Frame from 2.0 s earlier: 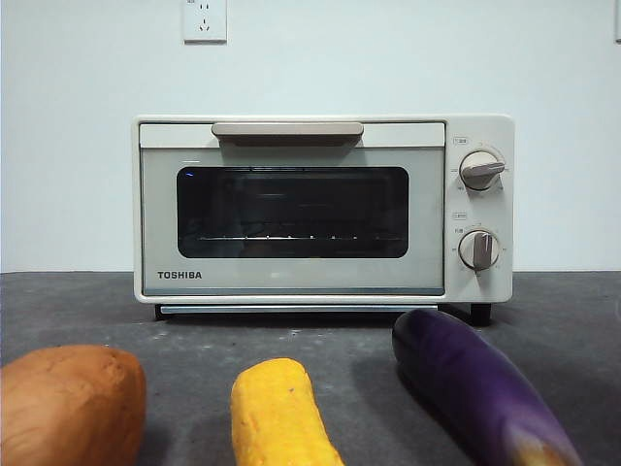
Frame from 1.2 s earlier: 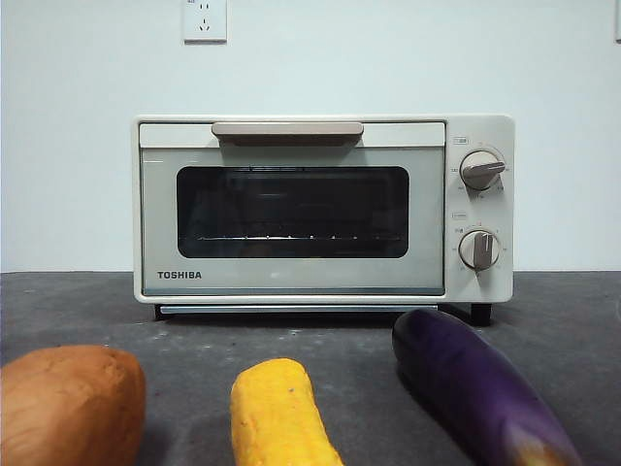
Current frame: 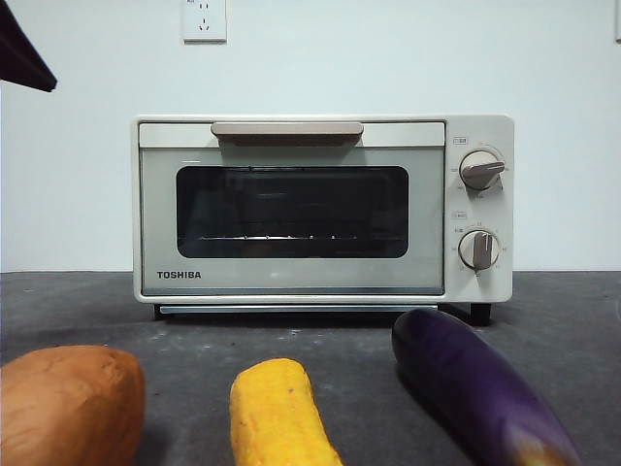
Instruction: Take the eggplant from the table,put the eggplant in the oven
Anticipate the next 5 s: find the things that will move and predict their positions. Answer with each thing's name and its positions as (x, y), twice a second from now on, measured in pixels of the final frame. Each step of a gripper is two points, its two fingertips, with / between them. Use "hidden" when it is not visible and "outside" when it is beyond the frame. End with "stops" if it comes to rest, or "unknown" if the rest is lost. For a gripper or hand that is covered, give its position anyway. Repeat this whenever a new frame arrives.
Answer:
purple eggplant: (481, 390) (481, 390) (481, 390) (484, 399) (534, 176) (595, 78) (605, 47) (563, 24) (425, 86) (339, 156) (315, 201)
oven door with glass window: (292, 208) (292, 208) (292, 208) (292, 208) (292, 208) (292, 208) (290, 211) (286, 287) (285, 311) stops
left gripper: (51, 89)/(56, 82) (79, 74)/(83, 66) (79, 74)/(83, 66) (79, 74)/(83, 66) (149, 49)/(154, 41) (248, 109)/(255, 105) (266, 142)/(274, 137) (229, 143)/(240, 139) outside outside outside
right gripper: outside outside (449, 361)/(540, 364) (421, 413)/(493, 393) (463, 177)/(550, 163) outside outside outside (337, 80)/(412, 85) (305, 173)/(329, 156) (299, 217)/(308, 198)

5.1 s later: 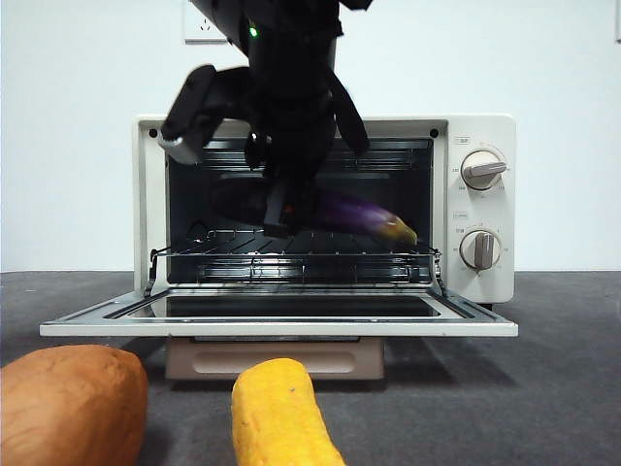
purple eggplant: (311, 209) (318, 221) (318, 221) (318, 221) (318, 221) (319, 221) (321, 216) (323, 209) (322, 214) stops
oven door with glass window: (285, 313) (285, 313) (285, 313) (285, 313) (285, 313) (286, 310) (288, 290) (292, 244) (294, 208) stops
left gripper: outside outside outside (29, 236)/(38, 229) (51, 330)/(61, 323) (73, 357)/(80, 349) (92, 333)/(99, 326) (121, 256)/(127, 249) (158, 146)/(163, 140) (164, 120)/(169, 115) (187, 69)/(193, 63)
right gripper: (299, 223)/(307, 205) (295, 231)/(306, 210) (259, 140)/(268, 130) outside outside outside outside outside outside outside outside

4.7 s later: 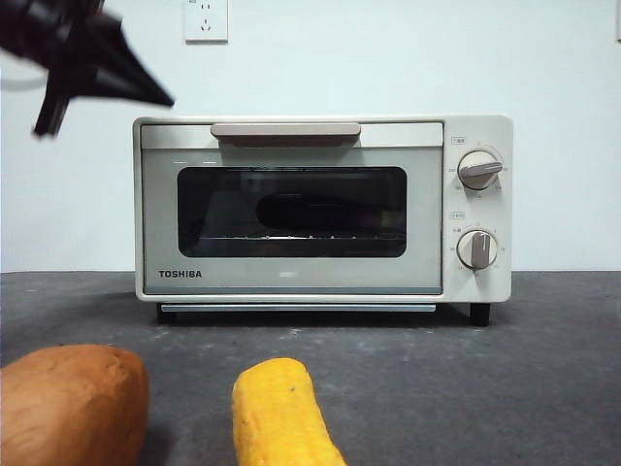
left gripper: (170, 107)/(175, 101) (195, 53)/(201, 46) (160, 87)/(167, 78) (126, 118)/(134, 109) (115, 104)/(123, 95) outside outside outside outside outside outside
right gripper: outside (563, 28)/(557, 19) (558, 91)/(553, 82) (551, 123)/(547, 114) (548, 119)/(544, 109) (548, 118)/(544, 109) (548, 118)/(544, 109) (548, 118)/(544, 109) (548, 118)/(544, 109) outside outside

